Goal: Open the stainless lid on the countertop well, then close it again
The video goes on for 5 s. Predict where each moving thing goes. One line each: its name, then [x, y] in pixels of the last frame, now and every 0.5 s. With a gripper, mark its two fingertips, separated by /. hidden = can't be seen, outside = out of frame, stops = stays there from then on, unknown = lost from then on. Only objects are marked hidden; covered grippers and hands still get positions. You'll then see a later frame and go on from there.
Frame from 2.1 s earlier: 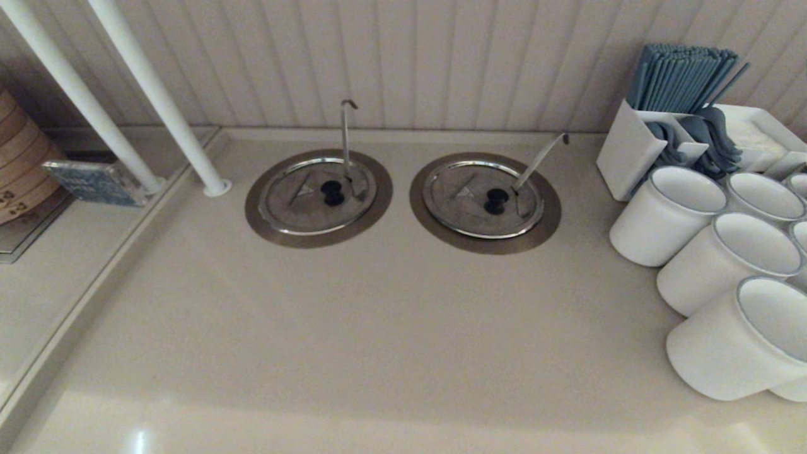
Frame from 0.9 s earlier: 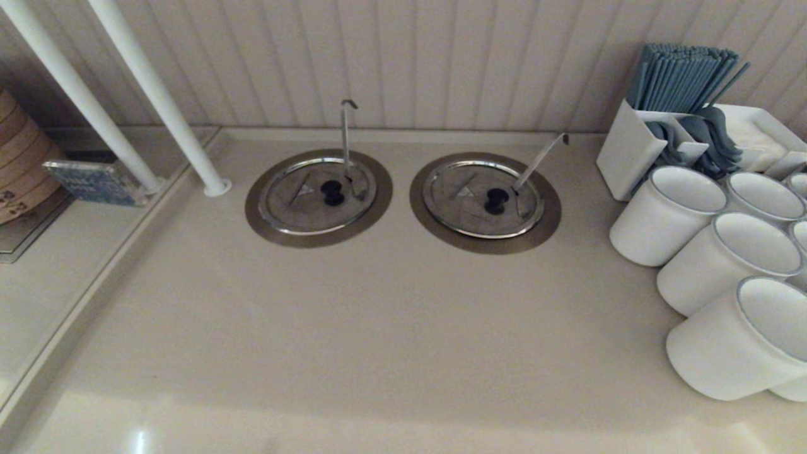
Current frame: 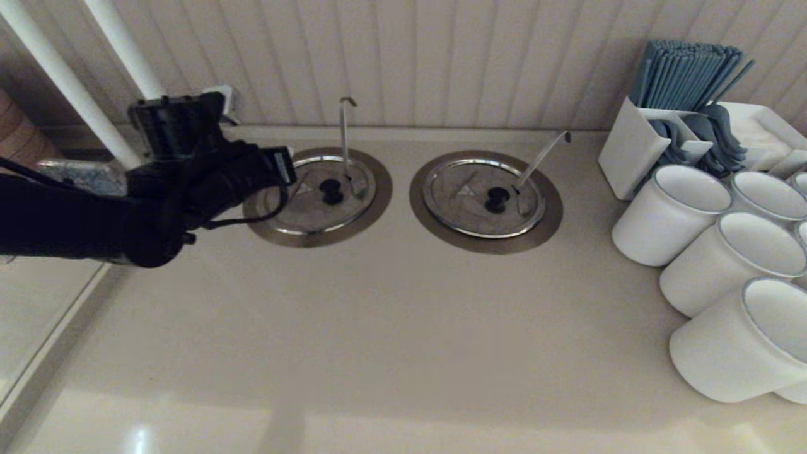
robot's left gripper: [286, 151]/[288, 151] [322, 168]/[323, 168] [323, 178]/[353, 180] [305, 175]/[346, 176] [308, 181]/[353, 183] [306, 183]/[352, 186] [301, 179]/[348, 184] [298, 177]/[345, 181] [296, 177]/[344, 181] [292, 178]/[339, 183] [288, 172]/[336, 177]

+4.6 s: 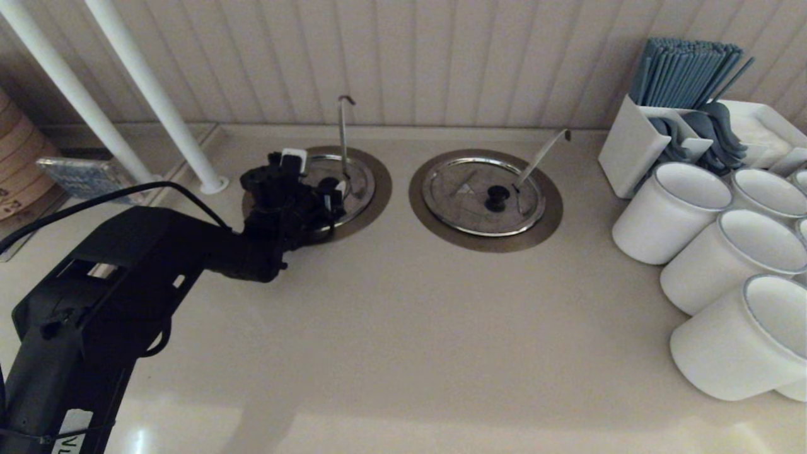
hinged stainless lid with black knob: [324, 192] [321, 189] [319, 185] [315, 182] [306, 178] [297, 175] [283, 169] [266, 180] stops
robot's left gripper: [291, 178]/[338, 182] [286, 172]/[334, 176] [275, 165]/[325, 169] [266, 158]/[317, 161] [253, 153]/[305, 155] [238, 149]/[291, 151] [214, 147]/[270, 149] [166, 121]/[227, 123] [211, 119]/[269, 117] [318, 141]/[367, 141] [326, 160]/[373, 163]

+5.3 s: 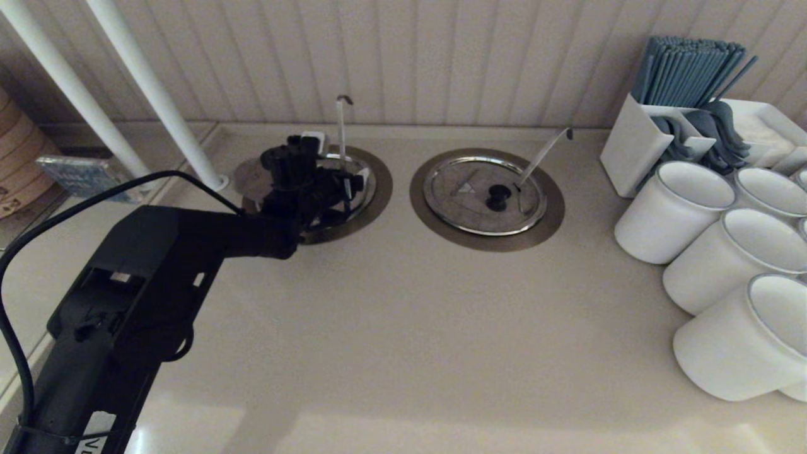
hinged stainless lid with black knob: [262, 183] [262, 183] [262, 183] [262, 183] [259, 179] [254, 171] [249, 165] stops
steel ladle with hooked handle: [340, 140] [340, 140] [340, 140] [340, 140] [339, 135] [337, 125] [333, 117] [330, 110] stops
robot's left gripper: [324, 166]/[370, 170] [322, 167]/[367, 171] [323, 164]/[369, 168] [318, 152]/[365, 159] [315, 147]/[363, 154] [307, 134]/[357, 141] [300, 117]/[353, 122] [304, 122]/[353, 127] [326, 125]/[332, 125] [327, 124]/[328, 124] [322, 112]/[323, 112]

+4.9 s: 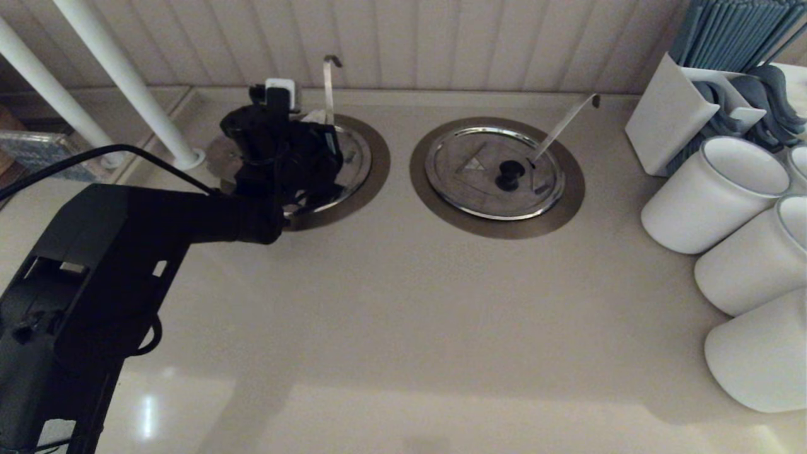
hinged stainless lid with black knob: [245, 160] [245, 160] [245, 160] [250, 166] [266, 186] [277, 200] [274, 211] [262, 232] [256, 224] [249, 215] [245, 209]
steel ladle with hooked handle: [330, 110] [330, 110] [330, 110] [333, 118] [340, 145] [345, 164] [345, 173] [341, 186] [338, 175] [334, 163] [332, 155]
robot's left gripper: [321, 112]/[323, 112] [320, 145]/[322, 145] [279, 173]/[281, 174] [251, 170]/[253, 170] [254, 169]/[256, 169] [259, 172]/[262, 172] [267, 175]/[270, 175] [271, 180]/[273, 180] [275, 177]/[277, 177] [287, 162]/[289, 162] [305, 147]/[307, 147]

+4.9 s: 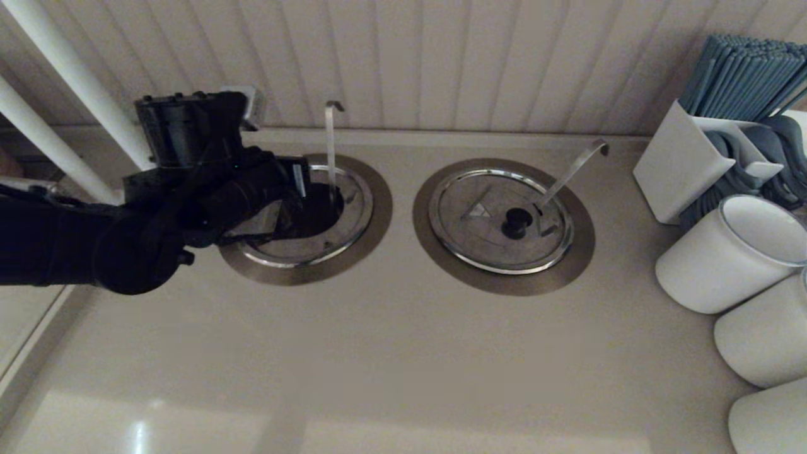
steel ladle with hooked handle: [332, 155] [332, 155] [332, 155] [332, 155] [327, 154] [309, 145] [298, 136] [306, 132] [310, 132] [298, 130] [285, 129]
robot's left gripper: [297, 158]/[299, 158] [329, 153]/[333, 153] [317, 163]/[350, 163] [318, 164]/[350, 163] [333, 163]/[336, 163] [325, 153]/[328, 152] [305, 142]/[308, 142] [326, 145]/[329, 144] [322, 134]/[326, 133] [313, 138]/[317, 137] [299, 134]/[302, 134]

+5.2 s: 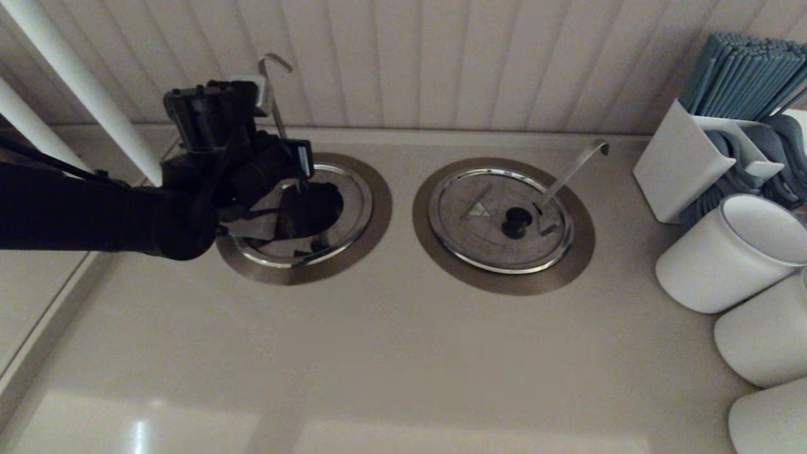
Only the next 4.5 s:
steel ladle with hooked handle: [281, 129] [279, 137] [293, 148] [299, 144] [296, 145] [293, 147] [287, 148] [297, 149] [306, 153] [314, 160]
robot's left gripper: [294, 139]/[298, 139] [292, 154]/[295, 155] [318, 165]/[321, 165] [303, 145]/[307, 145] [295, 161]/[299, 162] [313, 164]/[317, 164] [295, 163]/[298, 164] [316, 163]/[319, 163] [314, 163]/[317, 163] [320, 173]/[324, 174]

